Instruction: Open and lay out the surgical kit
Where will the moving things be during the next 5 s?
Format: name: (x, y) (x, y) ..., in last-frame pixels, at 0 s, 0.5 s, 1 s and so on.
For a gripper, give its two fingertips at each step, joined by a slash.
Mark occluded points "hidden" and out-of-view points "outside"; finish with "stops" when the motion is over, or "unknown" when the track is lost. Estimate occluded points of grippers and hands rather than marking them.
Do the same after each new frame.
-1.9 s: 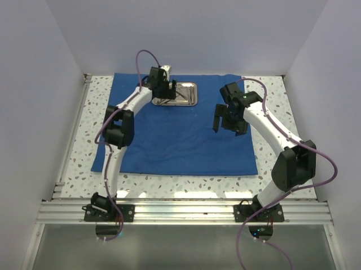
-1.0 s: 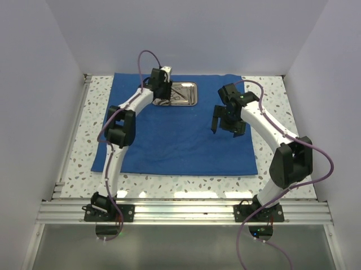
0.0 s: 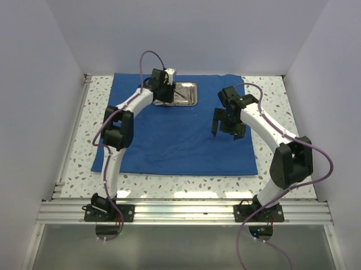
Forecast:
ring-handled steel forceps: (168, 98) (168, 98) (168, 98) (168, 98) (168, 98) (168, 98) (169, 98) (169, 98) (164, 91) (151, 116) (144, 147)
robot's left gripper: (166, 98)/(173, 100) (167, 101)/(174, 103) (166, 96)/(173, 99) (169, 95)/(169, 95) (157, 85)/(172, 91) (159, 93)/(171, 100) (167, 96)/(173, 100) (170, 97)/(170, 97) (166, 92)/(166, 92) (152, 106)/(152, 106) (142, 149)/(142, 149)
robot's right gripper: (216, 135)/(234, 139) (216, 136)/(234, 139) (215, 138)/(234, 140) (214, 138)/(232, 141) (213, 139)/(230, 142) (215, 146)/(233, 149) (216, 150)/(234, 153) (216, 149)/(234, 152) (211, 142)/(229, 145) (207, 127)/(223, 130) (205, 115)/(221, 120)

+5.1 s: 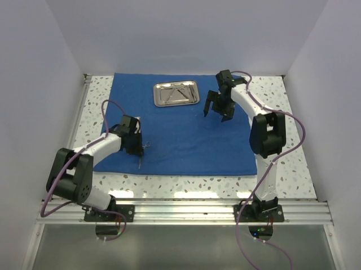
robot's left gripper: (142, 153)/(142, 153) (142, 150)/(158, 147) (145, 92)/(163, 91) (157, 90)/(172, 89) (166, 80)/(178, 81) (178, 94)/(187, 97) (171, 91)/(181, 94) (167, 87)/(176, 89) (168, 92)/(175, 94) (171, 98)/(171, 98) (172, 100)/(172, 100)
robot's right gripper: (206, 116)/(221, 121) (209, 119)/(224, 124) (210, 112)/(225, 117) (221, 136)/(239, 141) (223, 141)/(241, 146) (224, 141)/(241, 146) (223, 141)/(241, 146) (223, 143)/(240, 147) (223, 142)/(240, 147) (221, 136)/(238, 141) (220, 127)/(237, 132)

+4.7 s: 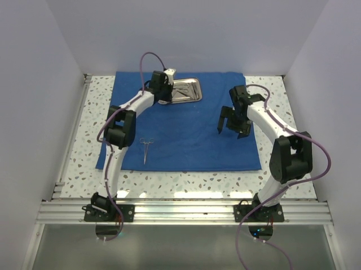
robot's left gripper: (172, 99)/(172, 99) (172, 102)/(172, 102) (170, 93)/(172, 93) (164, 106)/(171, 107) (167, 104)/(171, 105) (166, 96)/(171, 97) (166, 99)/(172, 100) (169, 99)/(173, 100) (169, 100)/(171, 100) (172, 101)/(172, 101) (169, 103)/(169, 103)
robot's right gripper: (220, 132)/(238, 137) (220, 125)/(237, 130) (217, 122)/(234, 127) (218, 122)/(235, 127) (218, 123)/(235, 128) (218, 123)/(235, 128) (218, 125)/(235, 129) stops

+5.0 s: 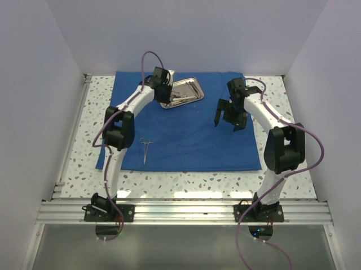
steel surgical scissors: (174, 98) (165, 104) (155, 112) (150, 131) (150, 152) stops
ring-handled steel forceps: (177, 95) (179, 100) stops
robot's left gripper: (169, 103)/(169, 103) (163, 101)/(163, 101) (154, 119)/(154, 119) (147, 140)/(147, 140) (149, 156)/(149, 156) (149, 123)/(162, 121) (167, 104)/(177, 107) (176, 96)/(184, 100) (170, 106)/(177, 109) (174, 107)/(175, 107) (176, 107)/(176, 107)
robot's right gripper: (216, 125)/(233, 130) (214, 126)/(230, 133) (215, 122)/(231, 129) (215, 130)/(231, 137) (214, 135)/(230, 142) (215, 135)/(232, 142) (221, 136)/(239, 143) (225, 138)/(243, 144) stops

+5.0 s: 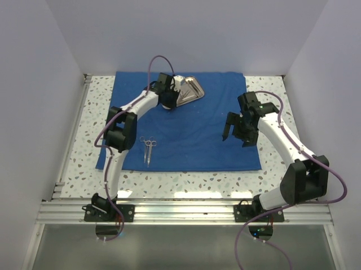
ring-handled steel forceps: (178, 101) (171, 93) (152, 120) (150, 149) stops
slim steel tweezers: (183, 98) (183, 97) (183, 97) (183, 97) (183, 97) (183, 97) (183, 97) (183, 97) (182, 97) (179, 101) (173, 103)
robot's left gripper: (176, 106)/(176, 106) (171, 91)/(171, 91) (152, 127)/(152, 127) (148, 155)/(149, 155) (153, 110)/(164, 110) (175, 88)/(184, 90) (182, 94)/(191, 97) (182, 96)/(186, 97) (182, 96)/(184, 97) (182, 100)/(182, 100) (175, 89)/(175, 89)
robot's right gripper: (224, 140)/(242, 146) (224, 139)/(242, 145) (219, 135)/(236, 141) (214, 132)/(231, 139) (215, 132)/(232, 139) (223, 135)/(240, 142) (225, 139)/(243, 146) (226, 143)/(244, 150) (226, 143)/(245, 150) (226, 141)/(244, 148) (223, 134)/(240, 141)

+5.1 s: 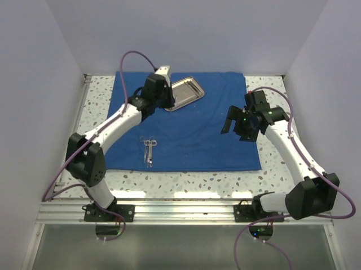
slim steel tweezers: (172, 103) (178, 131) (183, 156) stops
robot's left gripper: (175, 101)/(175, 101) (181, 150)/(181, 150) (176, 130)/(196, 128) (127, 105)/(147, 101) (126, 113)/(146, 110) (125, 116)/(145, 112) (124, 122)/(143, 118) (116, 129)/(135, 124) (112, 131)/(131, 126) (114, 131)/(132, 126) (113, 134)/(132, 130)
robot's right gripper: (222, 132)/(240, 139) (218, 131)/(236, 138) (210, 107)/(227, 112) (172, 98)/(187, 100) (157, 105)/(172, 105) (167, 98)/(180, 98) (163, 104)/(174, 104) (162, 109)/(172, 108) (172, 100)/(182, 102) (162, 108)/(171, 108) (164, 107)/(172, 107)

